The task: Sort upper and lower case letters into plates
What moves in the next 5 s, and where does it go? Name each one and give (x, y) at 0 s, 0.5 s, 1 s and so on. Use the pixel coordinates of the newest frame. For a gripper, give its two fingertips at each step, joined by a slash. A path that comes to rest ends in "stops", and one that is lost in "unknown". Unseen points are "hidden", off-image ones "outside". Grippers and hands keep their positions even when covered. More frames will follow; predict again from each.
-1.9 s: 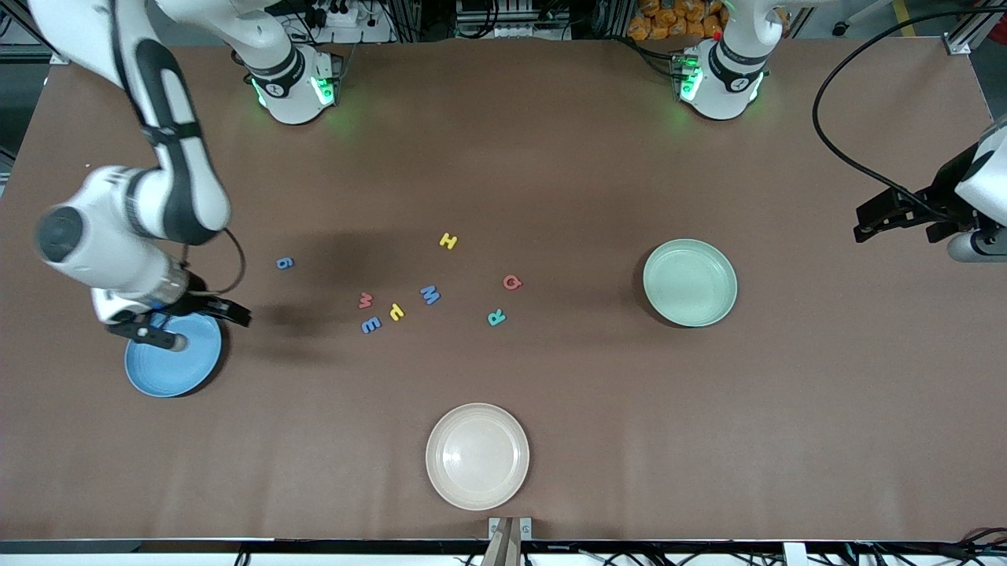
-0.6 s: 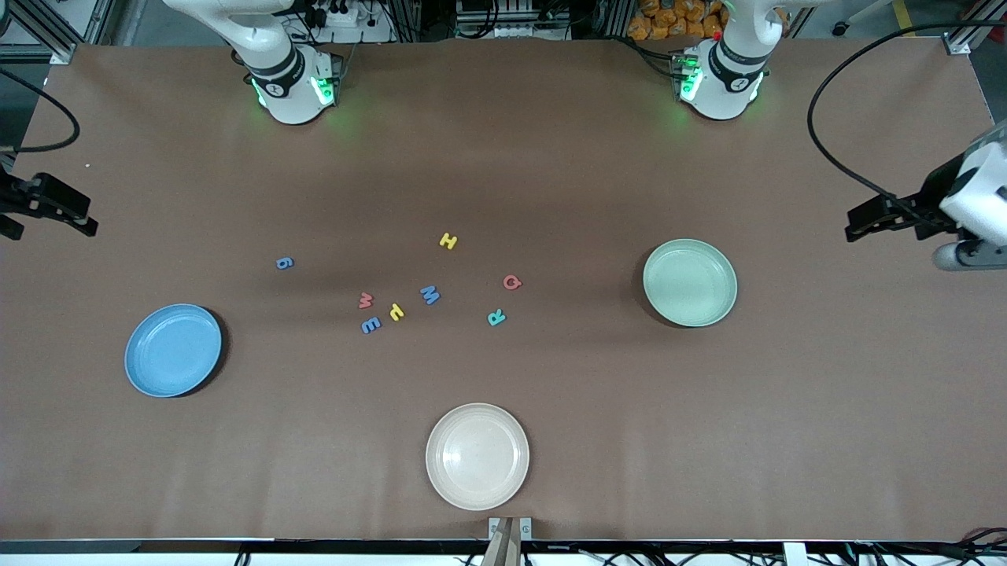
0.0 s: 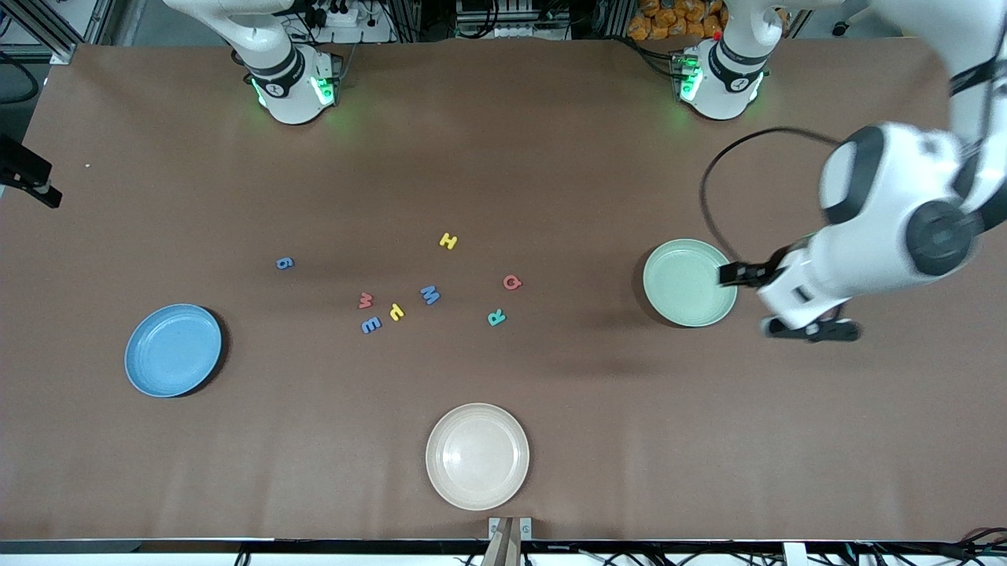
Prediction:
robot's left gripper: (725, 282)/(777, 284) (623, 318)/(669, 317) (563, 319)/(607, 314) (516, 302)/(560, 305) (500, 293)/(541, 298) (496, 291)/(536, 294) (492, 286)/(531, 288) (497, 290)/(526, 291) (500, 284)/(529, 284) stops
robot's right gripper: outside/(57, 203) outside/(69, 202) outside/(70, 200) outside/(71, 201) outside/(61, 206) outside/(56, 204) outside/(63, 205) (6, 211)/(80, 205) (14, 204)/(87, 199) (8, 202)/(81, 198) outside/(66, 193)

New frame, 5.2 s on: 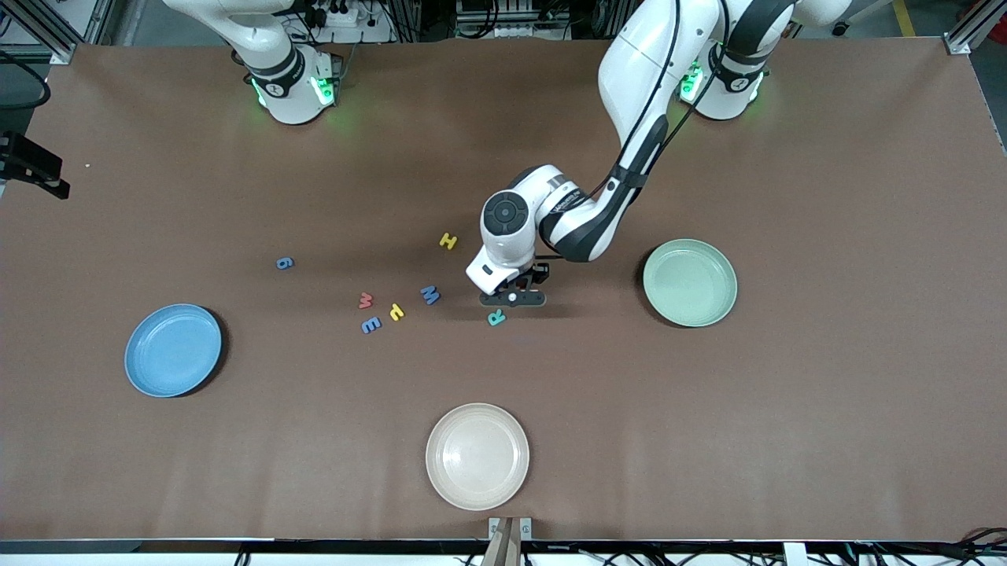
robot's left gripper: (505, 284)/(526, 284) (508, 286)/(526, 286) (549, 289)/(569, 288) (684, 319)/(706, 323) (699, 311)/(719, 315) (688, 295)/(707, 297) (652, 295)/(695, 294) (586, 304)/(629, 305) (519, 314)/(563, 320) (484, 337)/(525, 349) (475, 340)/(514, 358)
robot's right gripper: outside/(66, 193) outside/(62, 193) outside/(59, 193) outside/(58, 193) outside/(58, 193) outside/(60, 195) (43, 295)/(110, 291) (107, 324)/(164, 319) (174, 312)/(219, 321) (237, 310)/(275, 332) (307, 304)/(330, 341)

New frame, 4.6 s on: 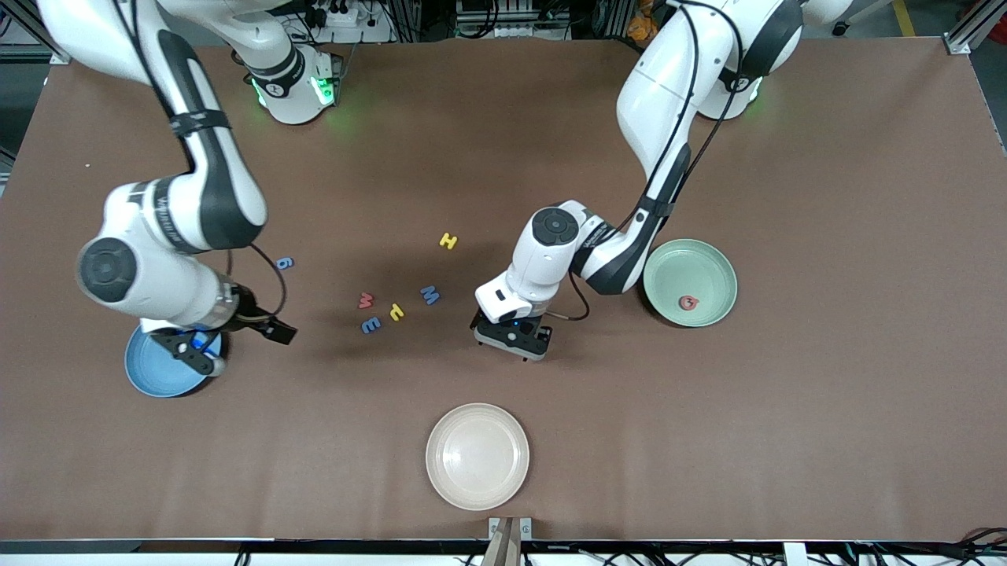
robot's left gripper: (482, 343)/(522, 357) (468, 332)/(505, 352) (480, 315)/(511, 339) (491, 309)/(522, 332) (496, 314)/(516, 329) (496, 315)/(516, 330) (486, 315)/(508, 331) (487, 315)/(508, 330) (488, 317)/(503, 327) (490, 319)/(500, 326) (502, 325)/(513, 332)
robot's right gripper: (256, 308)/(292, 333) (319, 304)/(339, 342) (347, 310)/(360, 348) (372, 309)/(389, 343) stops

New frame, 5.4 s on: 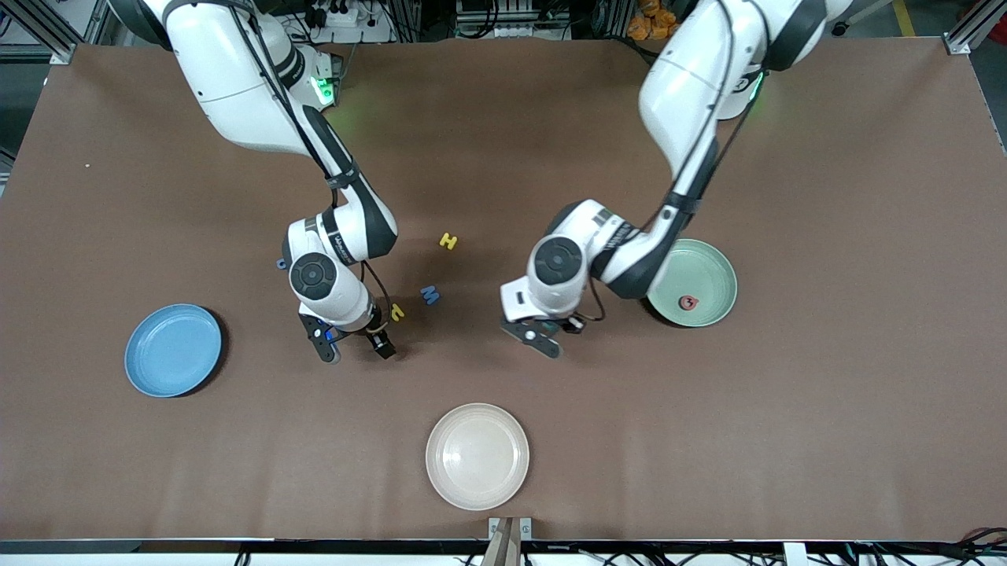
robot's left gripper: (544, 319)/(554, 325) (628, 323)/(640, 330) (646, 315)/(658, 322) (664, 309)/(676, 316) (680, 297)/(694, 303) (671, 290)/(704, 306) (667, 289)/(708, 304) (666, 290)/(708, 301) (671, 289)/(714, 300) (659, 296)/(702, 308) (569, 321)/(611, 339)
robot's right gripper: (370, 316)/(389, 348) (374, 328)/(382, 341) (348, 335)/(354, 345) (255, 347)/(263, 356) (172, 338)/(183, 348) (208, 332)/(244, 350) (290, 322)/(330, 333) (326, 301)/(366, 304) (344, 297)/(383, 300) stops

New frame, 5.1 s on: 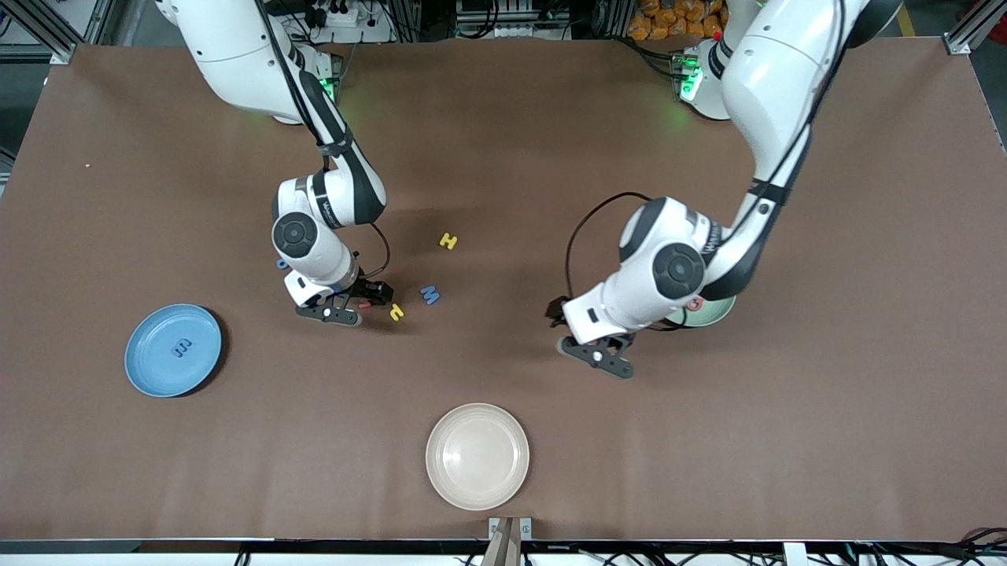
red letter w: (365, 300) hidden hidden hidden hidden (200, 349) stops
robot's left gripper: (554, 325)/(595, 343) (473, 320)/(513, 344) (440, 318)/(477, 344) (434, 308)/(468, 335) (448, 269)/(478, 294) (450, 247)/(481, 271) (448, 231)/(476, 256) (434, 237)/(464, 259) (434, 238)/(464, 257) stops
robot's right gripper: (346, 294)/(383, 300) (359, 300)/(374, 303) (326, 317)/(337, 320) (215, 342)/(225, 346) (178, 342)/(199, 348) (186, 336)/(224, 345) (214, 309)/(251, 319) (242, 273)/(276, 286) (262, 264)/(292, 283) (263, 257)/(280, 288) (254, 255)/(266, 288)

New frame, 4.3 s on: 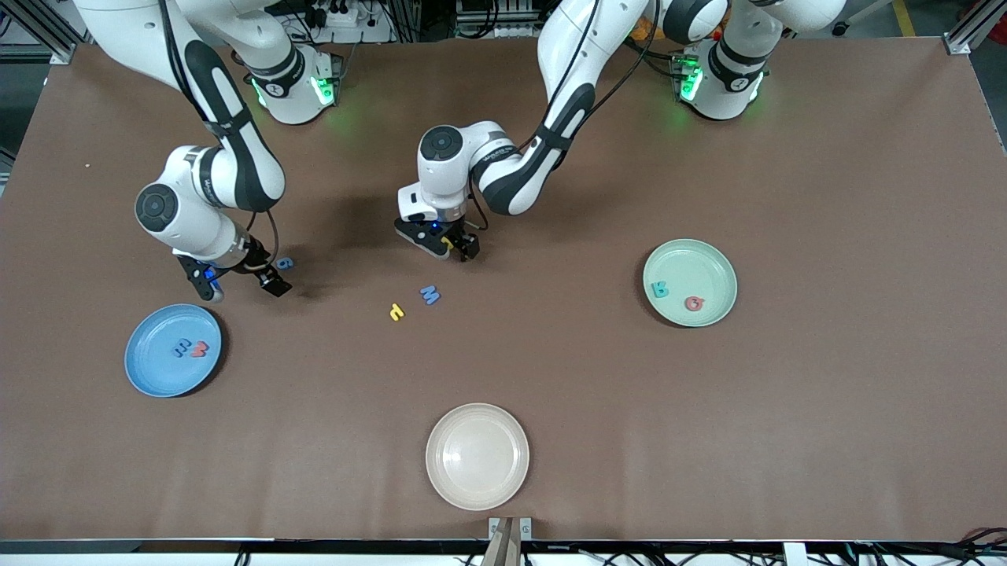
yellow capital H: (448, 241) (449, 241) (450, 241) (454, 243) (469, 250) hidden hidden hidden hidden hidden hidden
robot's left gripper: (432, 238)/(463, 257) (437, 239)/(460, 253) (447, 237)/(459, 245) (448, 237)/(461, 245) (463, 245)/(477, 252) (520, 270)/(534, 279) (642, 307)/(657, 319) (689, 279)/(704, 290) (673, 266)/(708, 283) (645, 289)/(690, 289) (634, 307)/(681, 308)
robot's right gripper: (267, 258)/(286, 288) (251, 255)/(264, 288) (262, 259)/(274, 292) (265, 263)/(287, 290) (241, 258)/(273, 274) (273, 257)/(309, 266) (273, 259)/(309, 264) (269, 260)/(305, 266) (264, 260)/(300, 265) (266, 258)/(300, 263) (276, 261)/(292, 263)

